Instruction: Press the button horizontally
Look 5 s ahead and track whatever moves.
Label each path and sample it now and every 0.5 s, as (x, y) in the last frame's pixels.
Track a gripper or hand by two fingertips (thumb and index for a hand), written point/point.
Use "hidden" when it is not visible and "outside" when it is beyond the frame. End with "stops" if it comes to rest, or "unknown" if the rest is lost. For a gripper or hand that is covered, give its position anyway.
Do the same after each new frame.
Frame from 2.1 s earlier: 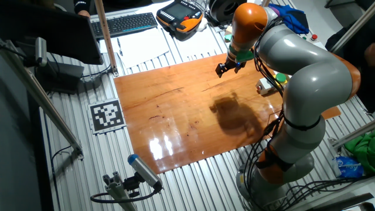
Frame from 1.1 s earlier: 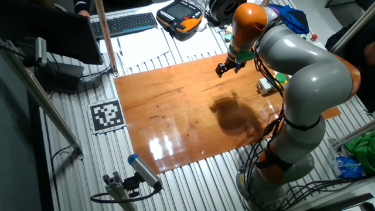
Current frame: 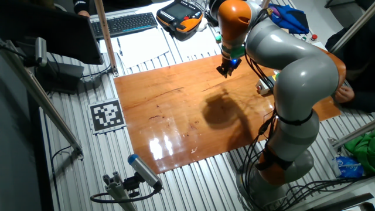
lower right hand: (341, 87)/(336, 91) (342, 87)/(336, 91) (342, 87)/(337, 91) outside (342, 89)/(336, 94) (342, 87)/(336, 92) (342, 88)/(336, 93) (341, 89)/(335, 94) (340, 90)/(333, 94) (338, 91)/(332, 93) (339, 98)/(338, 94)
gripper: (225, 76)/(229, 74) (227, 75)/(227, 75) (227, 75)/(227, 75) (227, 75)/(227, 75) (227, 75)/(227, 75) (232, 76)/(232, 76) (238, 81)/(238, 81) (242, 84)/(242, 84) (245, 84)/(245, 84) stops

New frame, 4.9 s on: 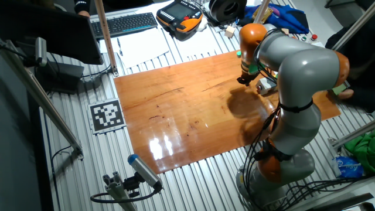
smartphone with green screen: (339, 88) (337, 98) (333, 109) stops
upper right hand: outside outside outside (323, 39)/(314, 37) (324, 49)/(314, 50) stops
lower right hand: (339, 96)/(337, 93) (342, 105)/(340, 102) (343, 89)/(340, 96) (337, 86)/(332, 90) (338, 86)/(333, 88) (339, 85)/(334, 88) (339, 85)/(334, 88) (339, 85)/(334, 88) (339, 85)/(334, 88) (339, 85)/(334, 88) outside
gripper: (246, 84)/(246, 84) (248, 86)/(248, 86) (251, 88)/(251, 88) (255, 89)/(255, 89) (256, 88)/(256, 88) (256, 88)/(256, 88) (257, 88)/(257, 88) (258, 87)/(258, 87) (258, 88)/(258, 88) (253, 88)/(253, 88) (248, 87)/(248, 87)

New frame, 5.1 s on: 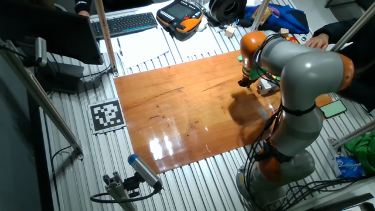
smartphone with green screen: (333, 109) (333, 109) (333, 109) (333, 109) (333, 109) (333, 109) (333, 109) (334, 111) (345, 125) stops
hand (keyboard operator) on the left: (89, 16)/(86, 19) (100, 16)/(97, 19) (142, 15)/(140, 20) (138, 12)/(137, 20) (139, 11)/(139, 18) (97, 17)/(93, 21) (92, 17)/(88, 20) stops
upper right hand: (323, 50)/(314, 51) (322, 52)/(315, 52) (322, 52)/(315, 52) (322, 52)/(315, 52) (322, 52)/(315, 53) (322, 52)/(315, 52) (322, 52)/(315, 52) (322, 52)/(315, 52) (322, 52)/(314, 52) (327, 48)/(321, 43) outside
lower right hand: outside outside outside outside outside outside (334, 100)/(333, 107) (337, 100)/(335, 107) (346, 110)/(342, 116) outside (267, 83)/(262, 95)

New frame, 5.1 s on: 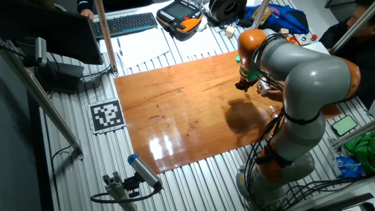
white box with red button: (265, 86) (266, 86) (273, 86) (282, 86) hidden hidden hidden hidden hidden hidden hidden
yellow box with green button: (280, 80) hidden hidden hidden hidden hidden (265, 84) stops
hand (keyboard operator) on the left: (92, 19)/(88, 21) (92, 19)/(88, 21) (92, 19)/(88, 21) (92, 19)/(88, 21) (92, 19)/(88, 21) (92, 19)/(88, 21) (92, 19)/(88, 21) (92, 19)/(88, 21) (98, 19)/(94, 23) (116, 17)/(113, 22) (140, 13)/(139, 20)
upper right hand: outside outside outside outside outside outside outside outside (329, 51)/(323, 46) (327, 48)/(318, 43) (322, 42)/(309, 38)
lower right hand: (267, 83)/(262, 95) (264, 82)/(258, 87) (270, 83)/(266, 92) (279, 86)/(276, 95) (275, 85)/(270, 90) (270, 83)/(264, 89) (270, 80)/(262, 89) outside outside outside (355, 87)/(350, 93)

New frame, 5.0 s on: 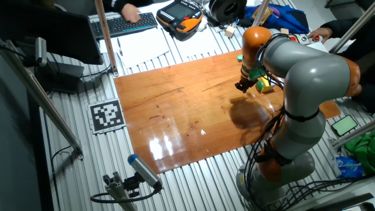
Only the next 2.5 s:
hand (keyboard operator) on the left: (140, 13)/(139, 20) (145, 12)/(144, 20) (149, 11)/(149, 19) (140, 10)/(139, 18) (130, 9)/(129, 16) (127, 9)/(125, 16)
upper right hand: (322, 42)/(309, 38) (310, 42)/(299, 38) (298, 41)/(289, 38) outside outside outside
lower right hand: (355, 87)/(350, 93) (340, 95)/(336, 101) (326, 103)/(321, 110) (303, 94)/(297, 101) (279, 85)/(272, 93) (270, 82)/(262, 90)

